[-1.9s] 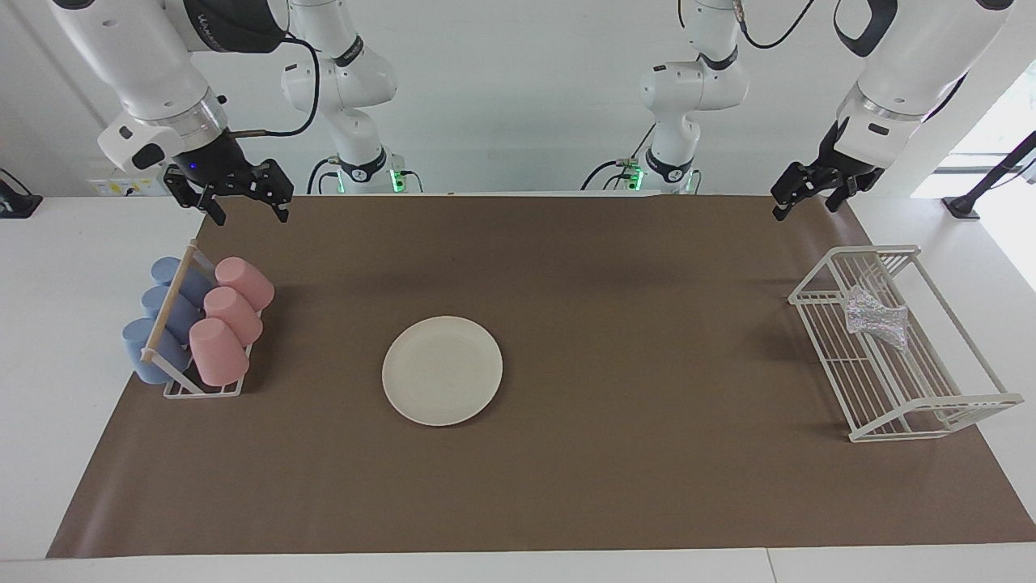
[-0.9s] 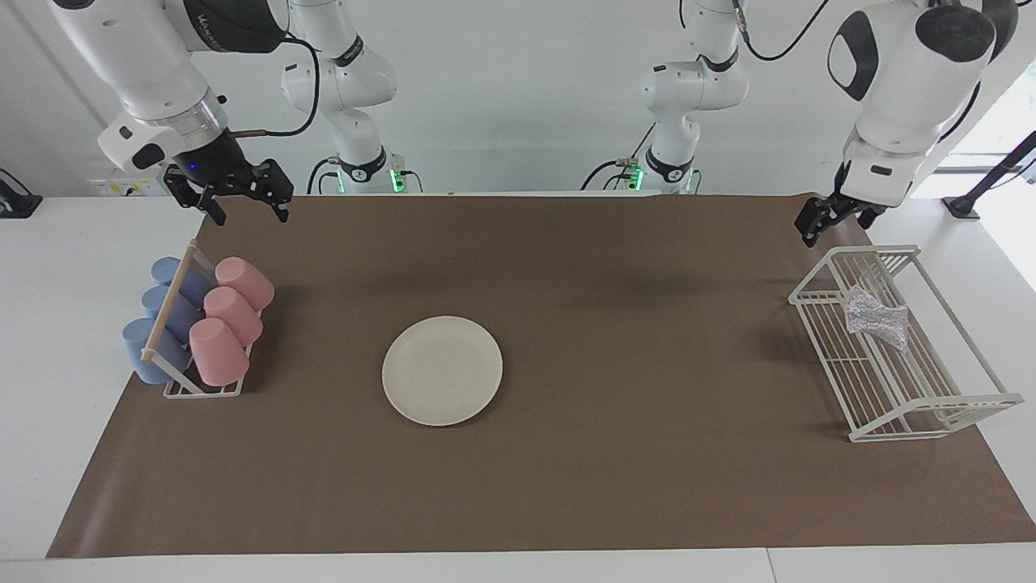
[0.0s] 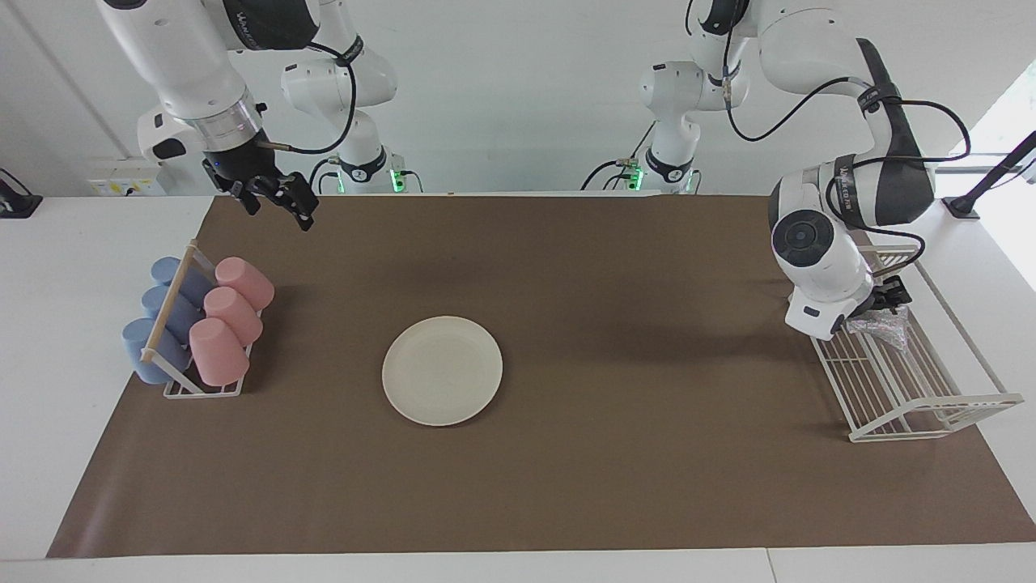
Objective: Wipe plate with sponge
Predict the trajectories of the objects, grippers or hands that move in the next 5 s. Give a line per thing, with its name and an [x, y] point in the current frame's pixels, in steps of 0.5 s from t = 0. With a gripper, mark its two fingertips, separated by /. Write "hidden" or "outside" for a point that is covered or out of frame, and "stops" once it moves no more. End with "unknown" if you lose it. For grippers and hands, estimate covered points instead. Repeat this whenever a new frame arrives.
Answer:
silver mesh sponge: [876, 321] [884, 324] [863, 301] [817, 262] [757, 237] [671, 220] [582, 205] [556, 199] stops
robot's left gripper: [840, 324]/[893, 308] [866, 319]/[870, 318] [865, 295]/[867, 294] [809, 245]/[811, 244] [797, 223]/[797, 223] [687, 205]/[687, 206] [608, 196]/[608, 197] [573, 189]/[573, 190] stops
robot's right gripper: [257, 212]/[307, 227] [322, 195]/[346, 231] [345, 188]/[355, 229] [350, 188]/[356, 229] [398, 185]/[399, 225] [434, 190]/[433, 227] [467, 184]/[465, 220] [499, 177]/[503, 211] [525, 180]/[531, 211] [540, 178]/[548, 207] [541, 184]/[548, 212]

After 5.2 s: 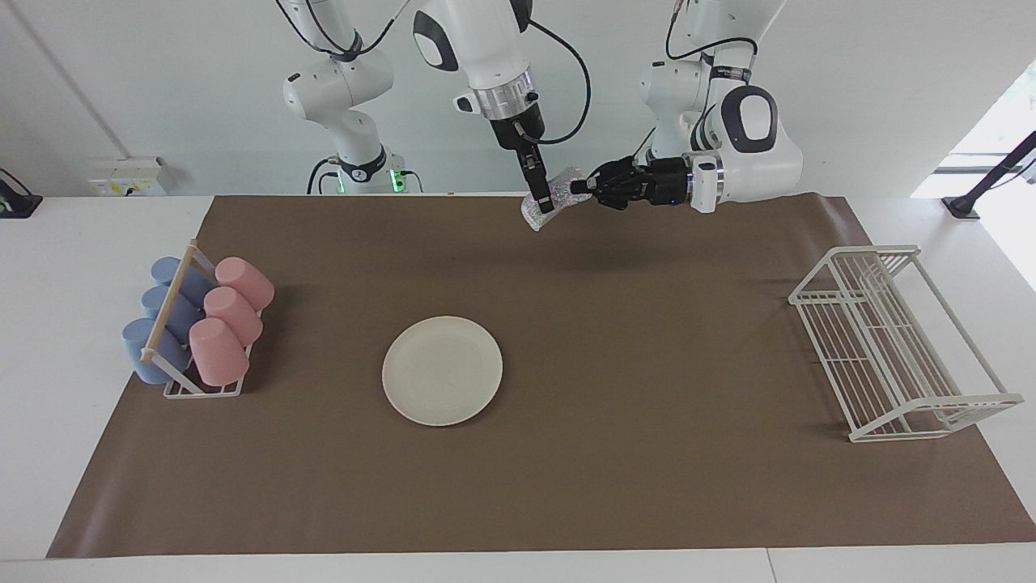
silver mesh sponge: [554, 198] [555, 198] [551, 200] [503, 261] [482, 329] [457, 364] [425, 374] [461, 361] [431, 373] [450, 364] [468, 355]
robot's left gripper: [574, 189]/[574, 190] [573, 189]/[573, 190] [574, 183]/[574, 193] [589, 179]/[591, 204] [616, 208]/[630, 229] [653, 241]/[681, 253] [672, 252]/[704, 258] [683, 255]/[718, 260] [687, 256]/[721, 262] [693, 259]/[728, 264] [695, 260]/[729, 264]
robot's right gripper: [541, 188]/[548, 212] [545, 202]/[546, 206] [543, 205]/[544, 207] [484, 256]/[484, 259] [475, 340]/[475, 343] [454, 367]/[455, 369] [409, 381]/[411, 383] [468, 360]/[469, 363] [422, 378]/[424, 380] [427, 375]/[429, 377] [456, 364]/[457, 366]

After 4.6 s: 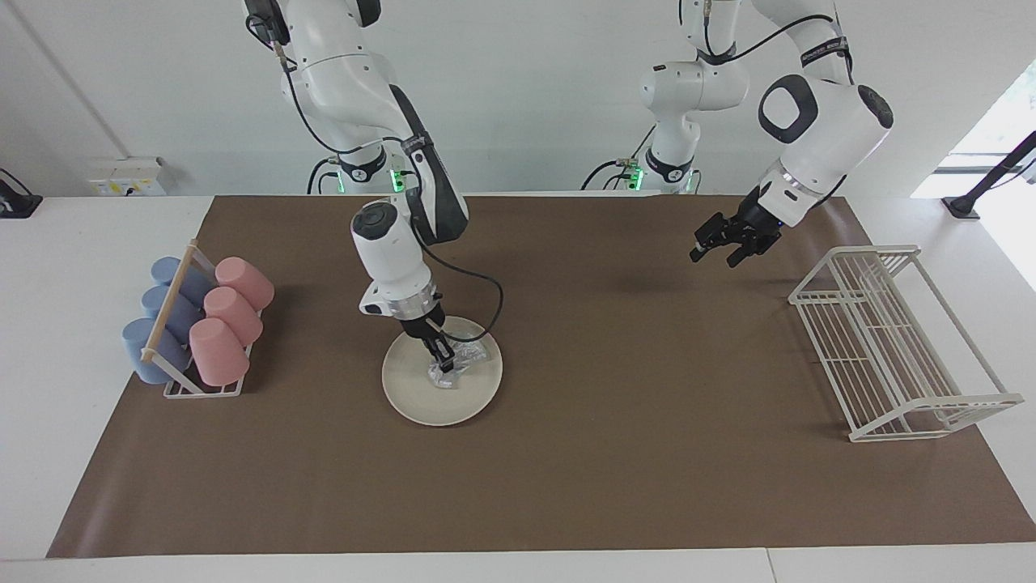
silver mesh sponge: [456, 361] [473, 352] [477, 320] [479, 281] [496, 219] [545, 199] [552, 209] [552, 209] [551, 209] [560, 216] [610, 229]
robot's left gripper: [695, 259]/[729, 264] [695, 260]/[729, 265] [682, 265]/[716, 267] [670, 265]/[704, 266] [638, 252]/[664, 256] [610, 220]/[626, 232] [589, 191]/[604, 213] [571, 194]/[582, 210] [569, 201]/[570, 202] [576, 204]/[576, 204] [623, 225]/[624, 225]
robot's right gripper: [446, 368]/[448, 370] [464, 360]/[465, 363] [473, 354]/[474, 357] [468, 285]/[470, 288] [471, 218]/[472, 221] [537, 204]/[538, 207] [540, 214]/[541, 217] [540, 214]/[541, 217] [539, 215]/[540, 217] [523, 203]/[532, 222] [454, 205]/[485, 232]

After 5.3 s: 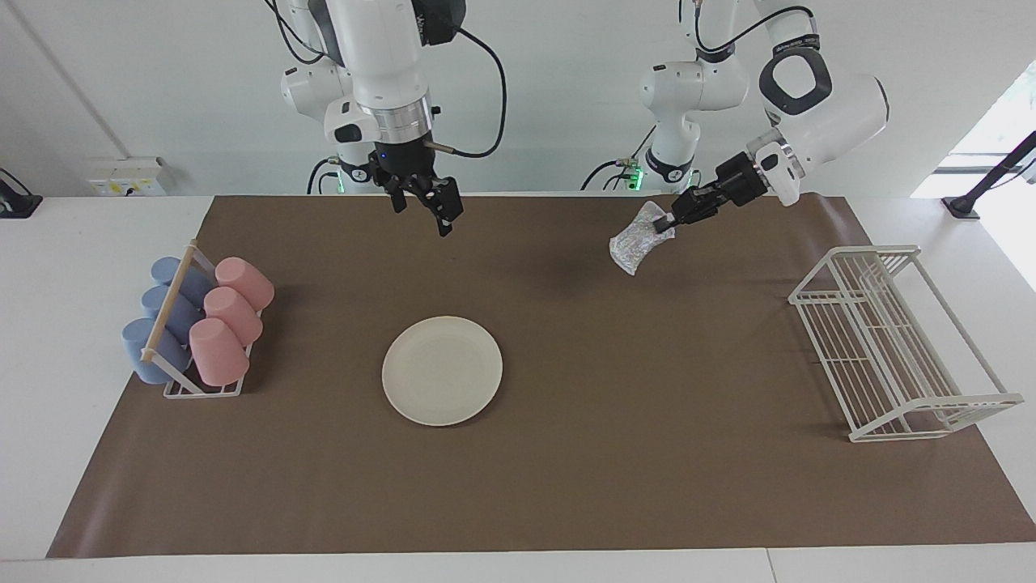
silver mesh sponge: [641, 236] [693, 250] [759, 249] [836, 258] [890, 279] [883, 295] [876, 302] stops
robot's left gripper: [658, 229]/[658, 229] [704, 241]/[705, 241] [769, 238]/[770, 237] [837, 238]/[840, 238] [886, 259]/[888, 258] [874, 292]/[876, 290] [856, 297]/[858, 296] [841, 309]/[867, 291] [824, 314]/[869, 282] [817, 309]/[862, 276] [812, 275]/[859, 250]
robot's right gripper: [403, 212]/[445, 234] [321, 232]/[375, 240] [290, 222]/[347, 224] [250, 225]/[309, 224] [234, 228]/[294, 226] [218, 228]/[278, 226] stops

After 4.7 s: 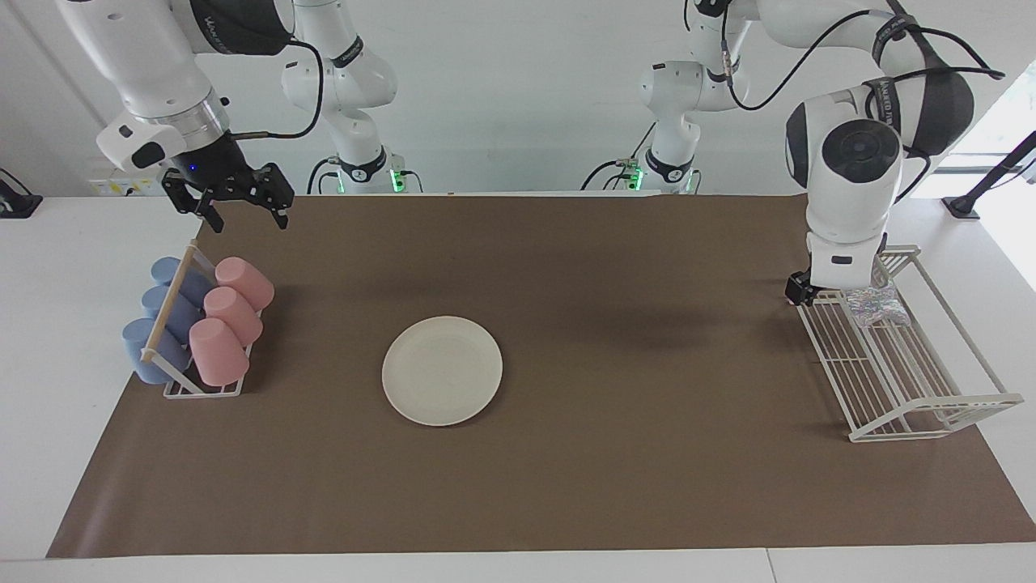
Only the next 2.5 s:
robot's left gripper: [810, 300]/[856, 269] [808, 248]/[855, 227] [768, 222]/[812, 208] stops

